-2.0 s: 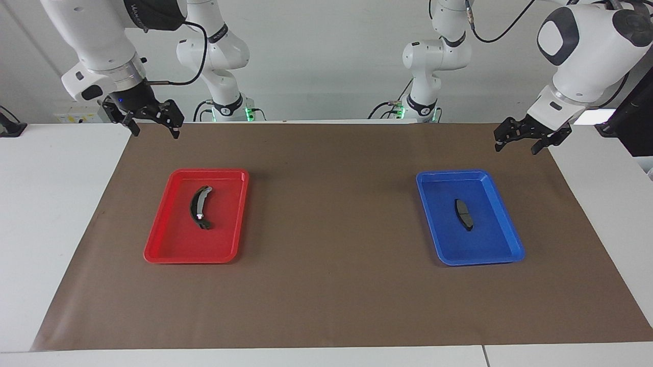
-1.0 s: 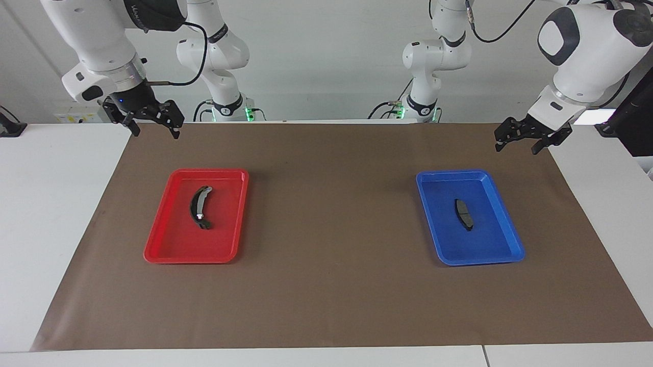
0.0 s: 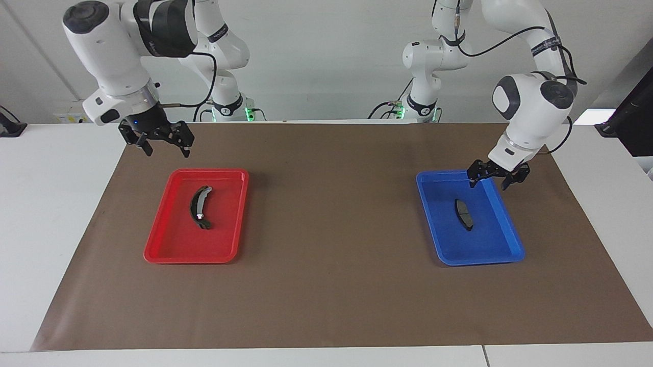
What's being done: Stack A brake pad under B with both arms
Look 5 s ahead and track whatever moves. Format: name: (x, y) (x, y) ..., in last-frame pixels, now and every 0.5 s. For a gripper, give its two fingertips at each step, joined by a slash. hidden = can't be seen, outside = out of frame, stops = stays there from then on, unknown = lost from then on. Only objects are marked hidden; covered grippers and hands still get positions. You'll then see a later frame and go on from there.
small dark brake pad: (464, 214) (464, 214) (464, 214) (468, 209) (438, 199) (380, 206) (342, 212) stops
curved black and silver brake pad: (200, 207) (200, 207) (200, 207) (200, 207) (200, 207) (196, 206) (199, 203) (236, 198) (284, 195) (324, 201) (335, 204)
robot's left gripper: (475, 185)/(504, 187) (456, 207)/(482, 208) (456, 214)/(470, 214) (462, 207)/(474, 206) (433, 195)/(446, 195) (366, 202)/(377, 202) (332, 209)/(347, 210) (356, 207)/(384, 208) (432, 193)/(464, 193) (481, 168)/(514, 168) (503, 150)/(537, 152)
robot's right gripper: (150, 153)/(185, 155) (172, 193)/(203, 192) (181, 207)/(210, 204) (184, 212)/(212, 209) (186, 213)/(208, 209) (191, 211)/(203, 209) (187, 208)/(201, 206) (222, 201)/(236, 199) (275, 197)/(288, 196) (315, 204)/(328, 203) (327, 208)/(339, 207)

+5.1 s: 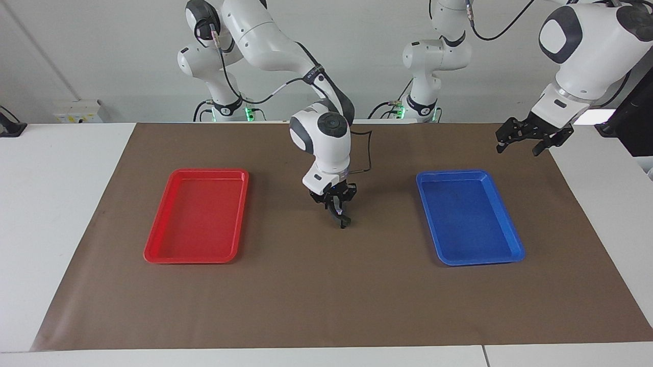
robot's right gripper: (327, 208)/(339, 207) (329, 211)/(341, 210) (329, 211)/(341, 210) (329, 212)/(342, 211) (330, 212)/(342, 211) (323, 212)/(346, 210) (311, 210)/(339, 209) (242, 199)/(274, 203) (164, 166)/(197, 171) (134, 137)/(169, 141) (136, 138)/(171, 142)

